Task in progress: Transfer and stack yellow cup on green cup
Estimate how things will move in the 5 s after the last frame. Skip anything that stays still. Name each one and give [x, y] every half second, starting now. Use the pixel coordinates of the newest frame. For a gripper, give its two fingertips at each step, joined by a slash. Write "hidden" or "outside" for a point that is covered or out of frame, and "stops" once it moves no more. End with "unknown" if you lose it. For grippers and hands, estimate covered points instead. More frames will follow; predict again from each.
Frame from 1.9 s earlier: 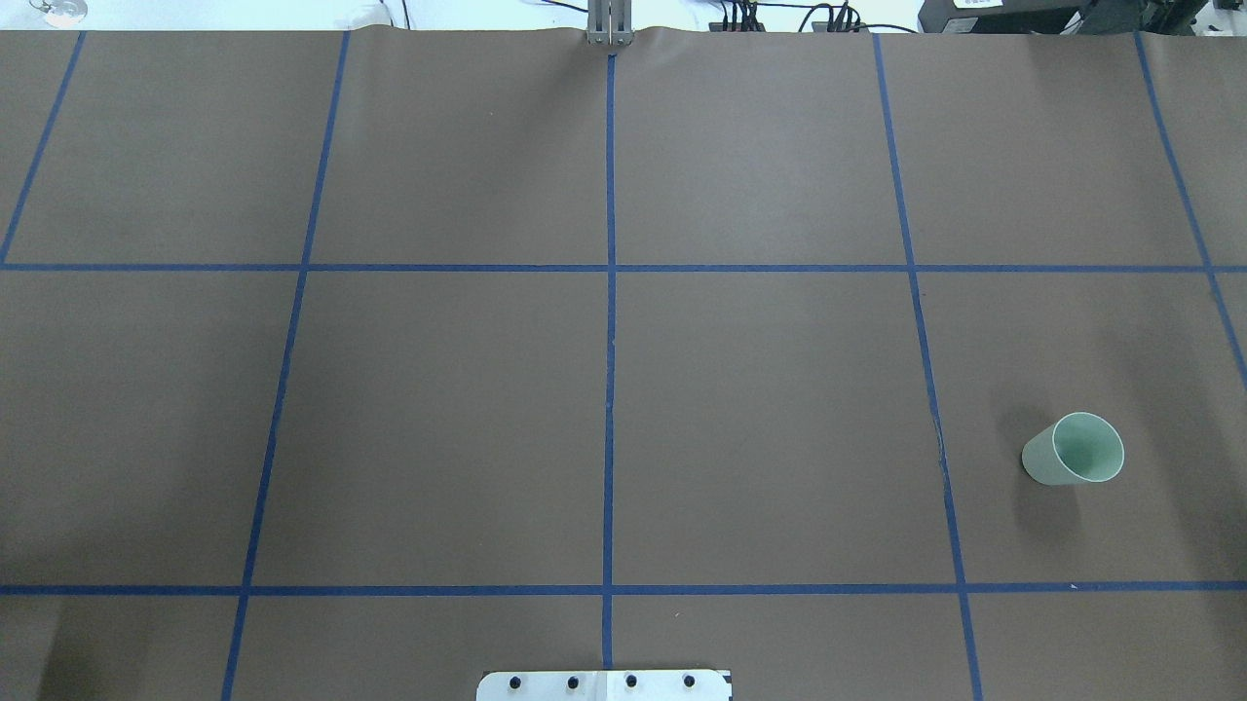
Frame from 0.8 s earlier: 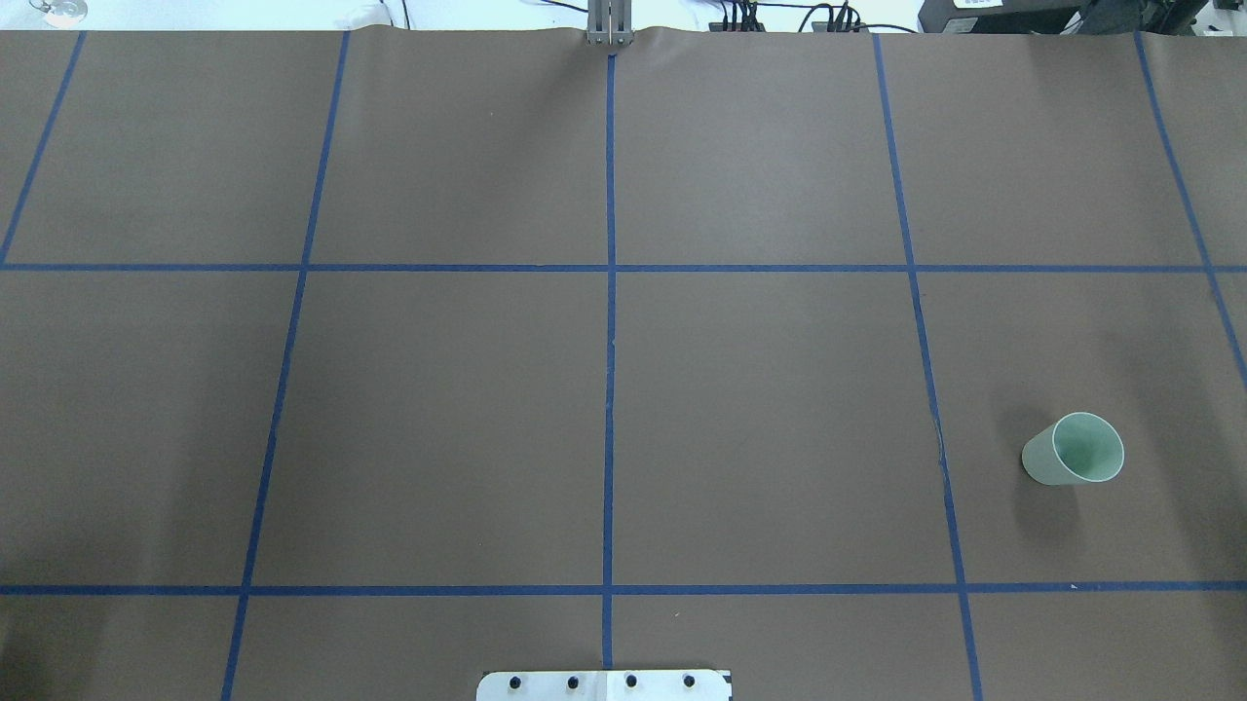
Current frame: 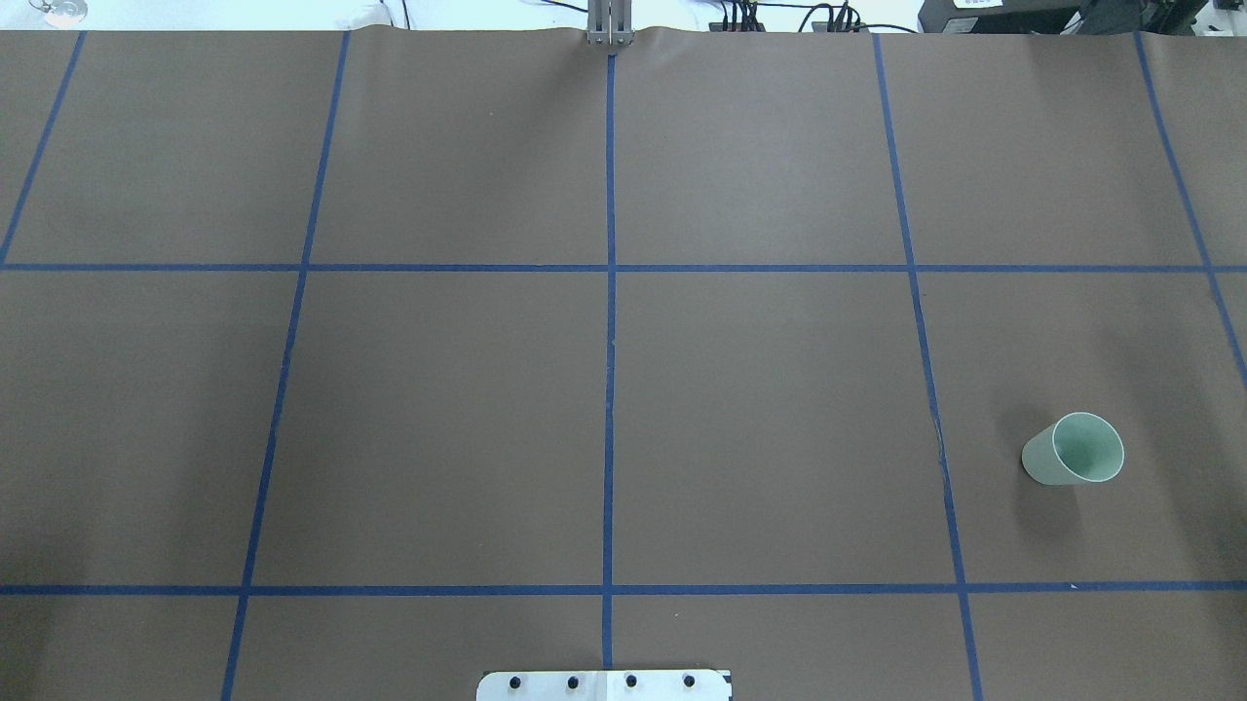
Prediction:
yellow cup: hidden hidden hidden hidden hidden hidden [298, 80] [404, 153] [503, 244] [530, 289] [525, 300]
robot's left gripper: outside outside outside outside outside [20, 61]/[81, 44] [217, 54]/[274, 47] [404, 138]/[454, 141] [517, 227]/[555, 250] [542, 284]/[568, 320] [540, 290]/[562, 327]
robot's right gripper: outside outside outside outside outside outside outside [1215, 257]/outside [1181, 240]/outside [1000, 234]/[1057, 229] [813, 238]/[879, 239]

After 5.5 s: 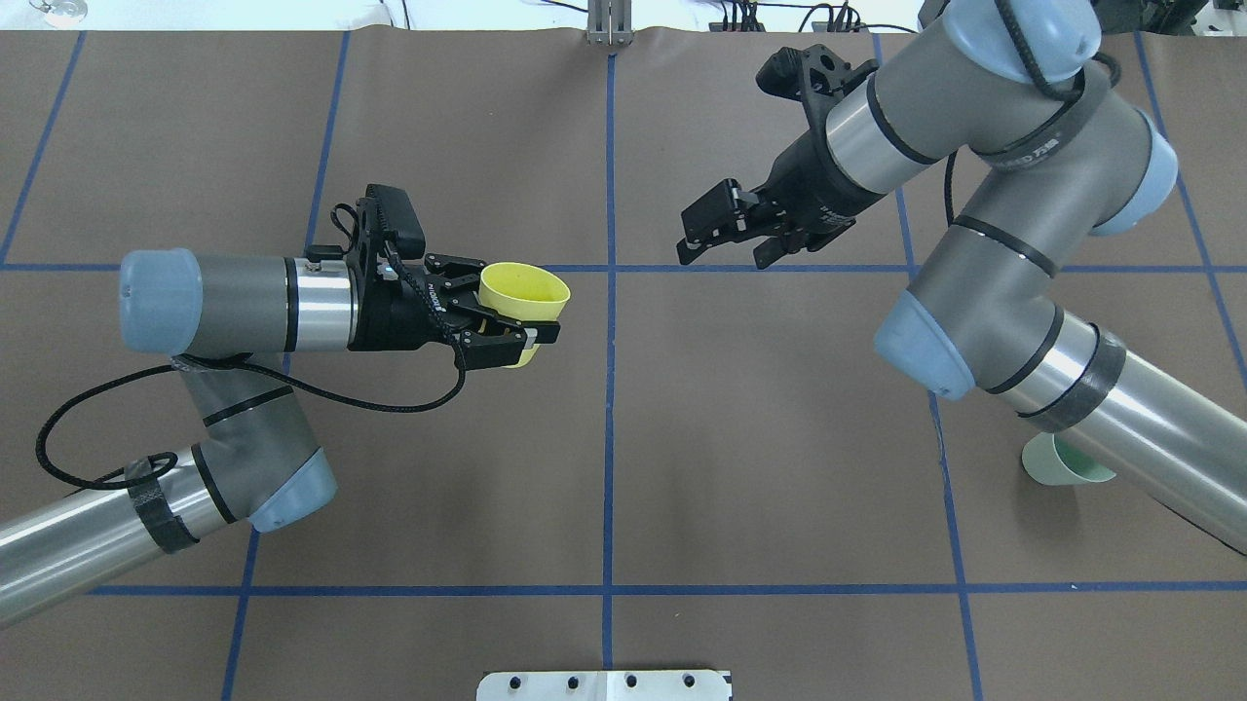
yellow cup: [520, 312] [518, 313] [527, 323] [536, 334] [543, 340] [546, 339] [549, 337] [556, 334] stops
robot's left gripper: [535, 292]/[555, 330] [534, 293]/[553, 332] [532, 300]/[550, 340] [552, 318]/[569, 360] [561, 319]/[578, 362] [562, 319]/[579, 361] [567, 317]/[584, 359] [574, 314]/[592, 356] stops
robot's right gripper: [684, 258]/[753, 263] [614, 274]/[687, 283] [580, 267]/[654, 284] [567, 286]/[637, 303] [557, 314]/[626, 329] [559, 327]/[621, 340] [565, 334]/[611, 344] [569, 338]/[604, 345] [581, 341]/[595, 344] stops

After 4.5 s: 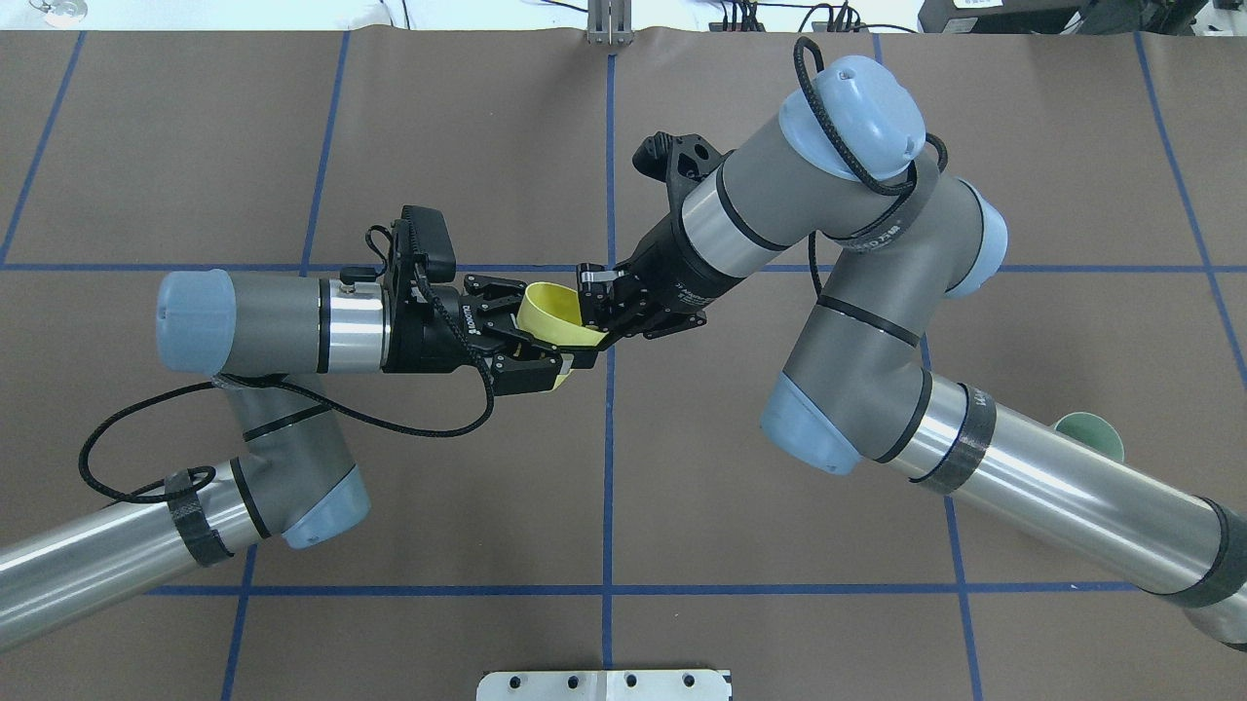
yellow cup: [557, 333] [559, 333] [562, 337] [568, 341] [578, 341] [624, 308] [712, 231] [800, 169] [893, 217] [1004, 277] [1084, 301]
robot's left gripper: [575, 314]/[593, 355] [576, 314]/[594, 355] [575, 314]/[593, 354] [565, 305]/[590, 361] [565, 304]/[590, 359] [563, 304]/[589, 357] [546, 296]/[575, 345] [466, 245]/[506, 284] [356, 184]/[414, 213] [202, 131]/[271, 170] [31, 152]/[114, 185]
robot's right gripper: [583, 342]/[594, 344] [589, 343]/[600, 345] [594, 342]/[605, 345] [596, 343]/[603, 344] [599, 341]/[605, 342] [641, 318]/[646, 319] [727, 238]/[731, 240] [832, 164]/[837, 165] [922, 205]/[928, 205] [1036, 263]/[1042, 262] [1111, 280]/[1116, 278]

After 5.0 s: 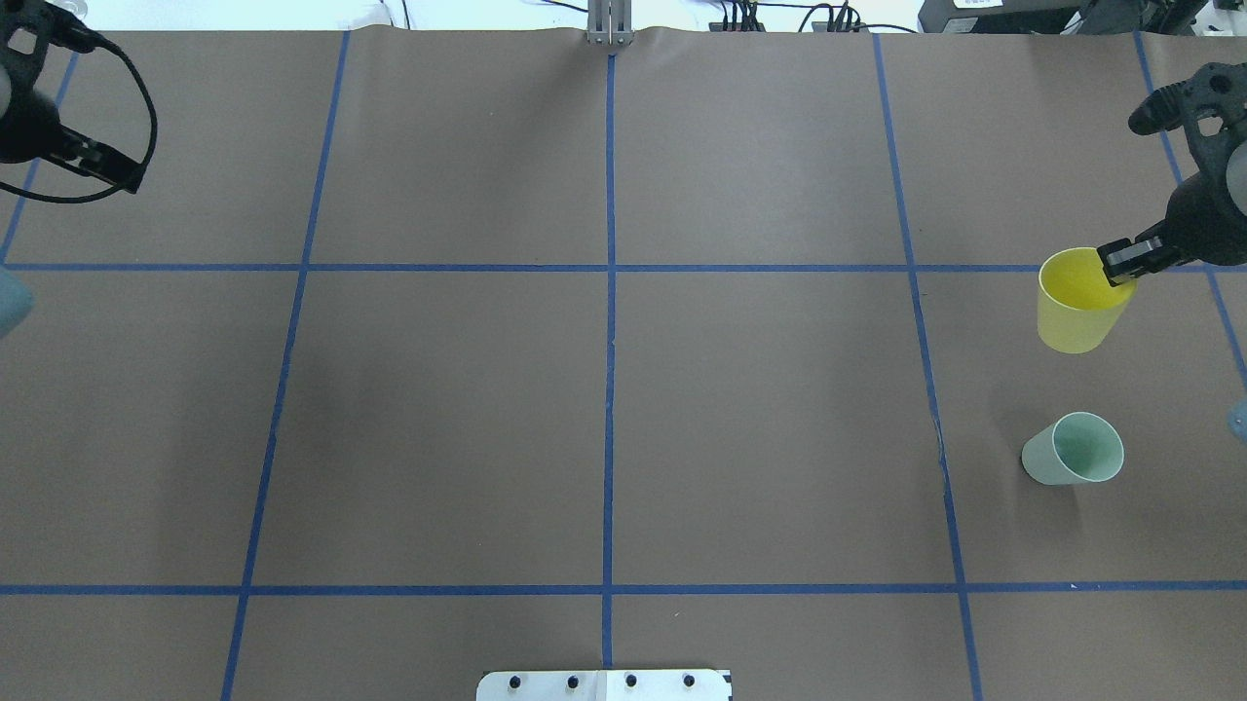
yellow cup: [1081, 300] [1096, 319] [1097, 348] [1103, 372] [1111, 385] [1111, 395] [1111, 404] [1108, 412] [1099, 425] [1086, 442] [1081, 448]
robot's left gripper: [49, 149]/[132, 182] outside outside outside outside outside outside outside outside outside outside
robot's right gripper: [1107, 279]/[1112, 277] [1128, 298]/[1133, 296] [1121, 332]/[1126, 331] [1129, 357]/[1133, 356] [1136, 368]/[1140, 367] [1135, 377]/[1139, 376] [1133, 389]/[1137, 388] [1131, 394]/[1136, 393] [1120, 401]/[1138, 398] [1119, 401]/[1182, 389] outside

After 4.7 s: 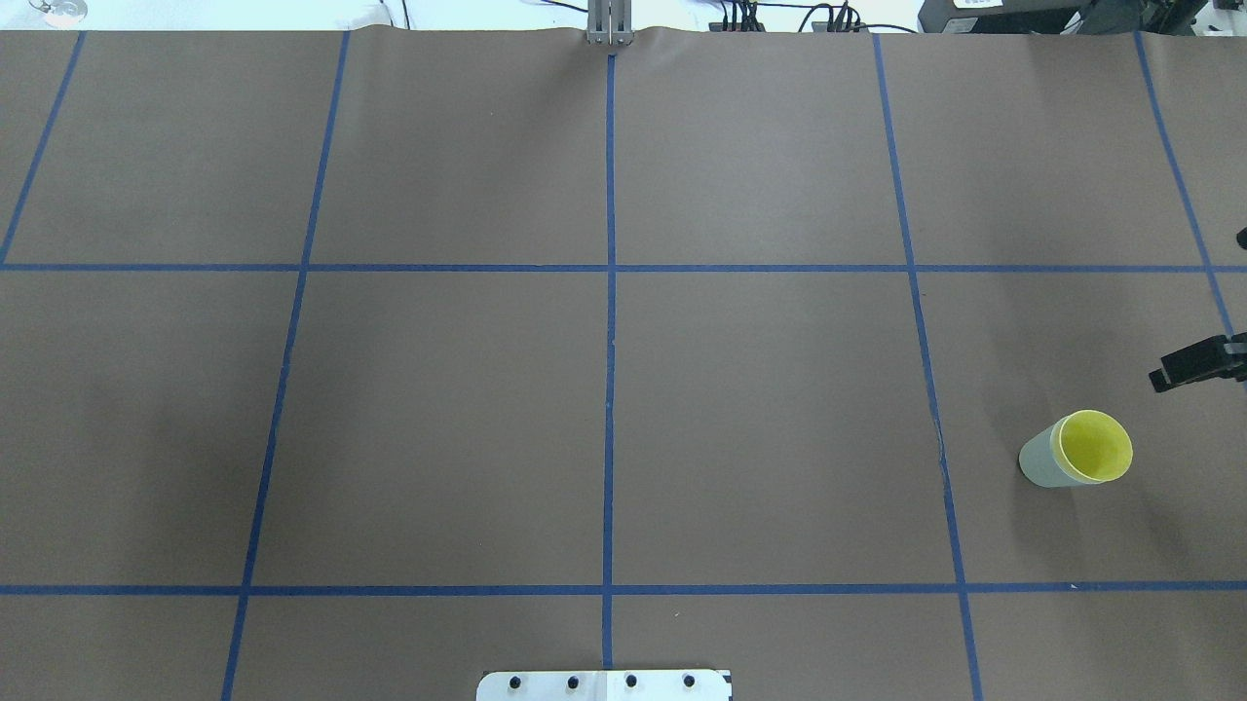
robot's right gripper: [1154, 386]/[1227, 375] outside outside outside outside outside outside outside outside outside outside

